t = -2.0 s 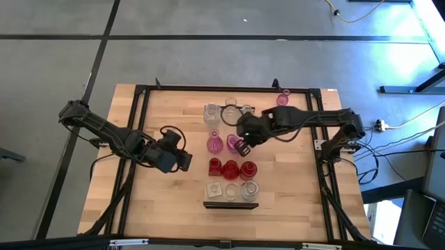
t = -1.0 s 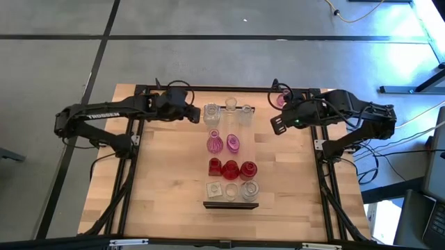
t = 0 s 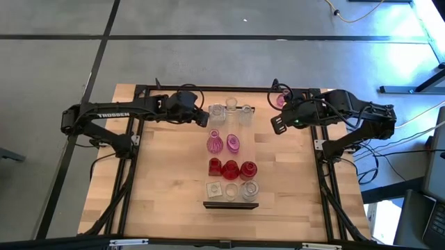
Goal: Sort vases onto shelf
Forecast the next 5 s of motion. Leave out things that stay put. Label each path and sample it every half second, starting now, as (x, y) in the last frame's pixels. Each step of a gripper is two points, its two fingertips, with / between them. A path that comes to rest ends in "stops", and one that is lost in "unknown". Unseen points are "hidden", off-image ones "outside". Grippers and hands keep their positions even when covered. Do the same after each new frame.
round pink glass vase: (283, 99) hidden hidden (283, 99) (282, 98) (281, 101) (281, 110) (280, 118) (269, 130) (254, 138) (248, 145)
robot's left gripper: (205, 114)/(209, 116) (201, 114)/(206, 116) (203, 120)/(207, 121) (202, 119)/(207, 121) (202, 119)/(207, 121) (201, 120)/(205, 122) (200, 121)/(204, 123) (200, 122)/(204, 125) (201, 125)/(205, 127) (201, 128)/(205, 131) (198, 132)/(202, 135)
robot's right gripper: (281, 115)/(281, 115) (285, 109)/(285, 109) (289, 92)/(294, 92) (291, 92)/(294, 93) (287, 90)/(289, 92) (285, 95)/(286, 95) (286, 105)/(287, 105) (288, 117)/(288, 117) (277, 128)/(277, 128) (260, 136)/(260, 136) (253, 143)/(253, 142)

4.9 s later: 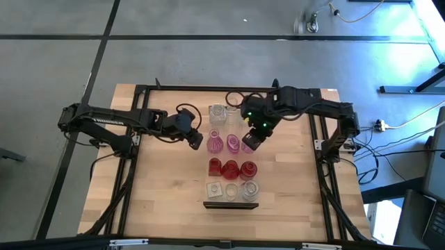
robot's left gripper: (198, 132)/(202, 135) (197, 132)/(202, 135) (197, 132)/(202, 135) (197, 132)/(202, 135) (197, 132)/(202, 135) (175, 106)/(178, 109) (163, 106)/(165, 109) (164, 116)/(164, 119) (166, 120)/(165, 123) (177, 136)/(177, 139) (177, 136)/(178, 141)
robot's right gripper: (254, 142)/(254, 142) (251, 142)/(251, 142) (250, 143)/(252, 140) (248, 141)/(250, 138) (250, 131)/(253, 128) (288, 87)/(293, 84) (302, 105)/(305, 104) (295, 102)/(295, 102) (286, 109)/(286, 109) (273, 134)/(273, 134) (273, 143)/(273, 143)

